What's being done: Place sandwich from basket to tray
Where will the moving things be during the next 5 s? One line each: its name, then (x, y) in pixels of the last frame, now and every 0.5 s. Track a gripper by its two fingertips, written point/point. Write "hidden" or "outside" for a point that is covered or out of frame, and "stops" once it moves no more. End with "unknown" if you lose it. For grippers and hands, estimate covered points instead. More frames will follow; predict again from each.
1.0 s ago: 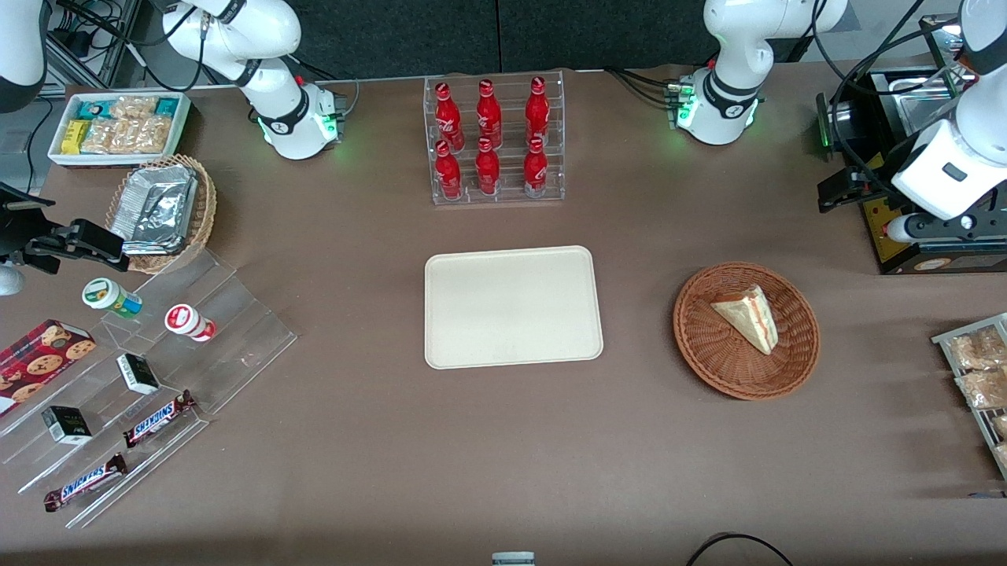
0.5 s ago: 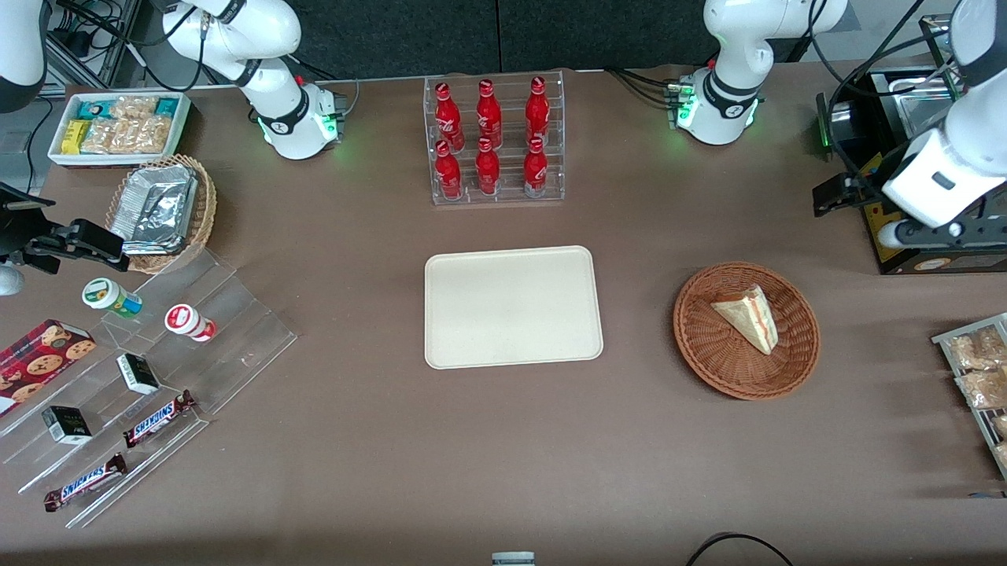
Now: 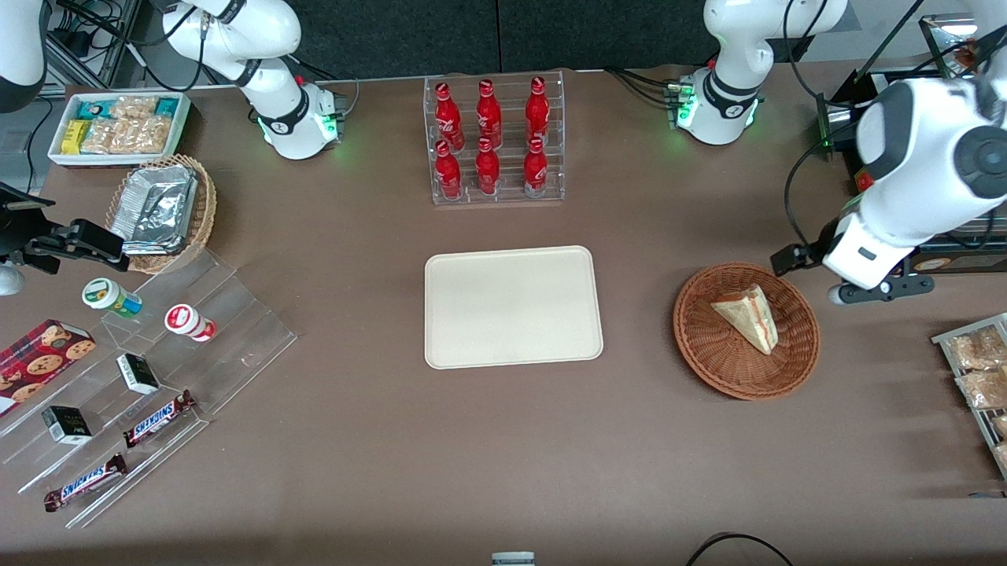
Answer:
wrapped triangular sandwich: (749, 318) (749, 318) (749, 318) (749, 318) (730, 318) (710, 318) (676, 317) (583, 312) (530, 310) (519, 312) (516, 313)
gripper: (778, 271)/(829, 264) (763, 301)/(801, 280) (746, 313)/(779, 289) (735, 316)/(764, 293) (740, 310)/(750, 301) (742, 306)/(748, 301) (671, 296)/(678, 293) (561, 289)/(569, 288) (520, 289)/(527, 289) (514, 297)/(521, 297) (498, 297)/(532, 296)

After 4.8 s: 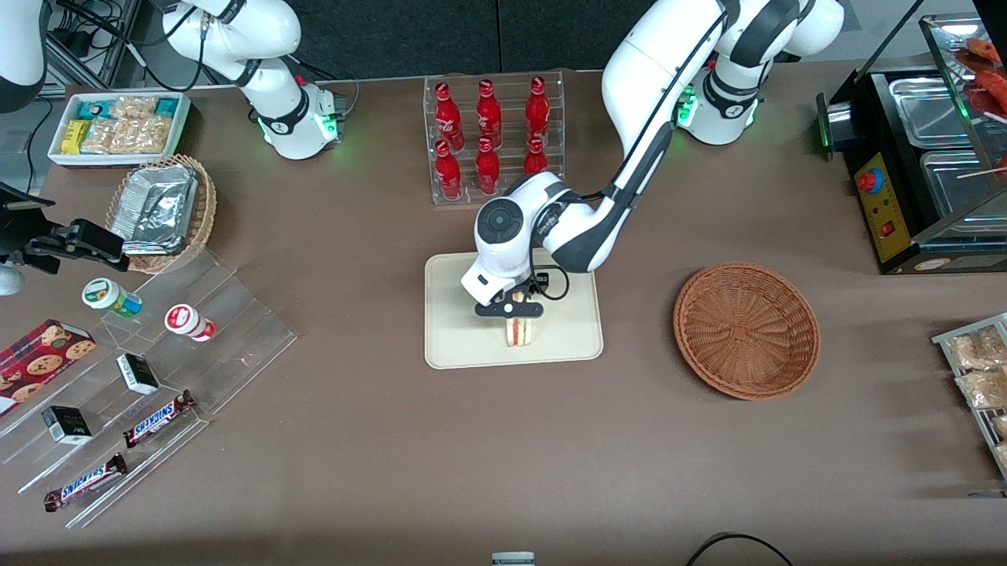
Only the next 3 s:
gripper: (503, 296)/(527, 295) (490, 302)/(532, 301) (515, 313)/(562, 308) (587, 338)/(637, 333) (624, 348)/(674, 339) (655, 341)/(708, 332) (714, 309)/(770, 303)

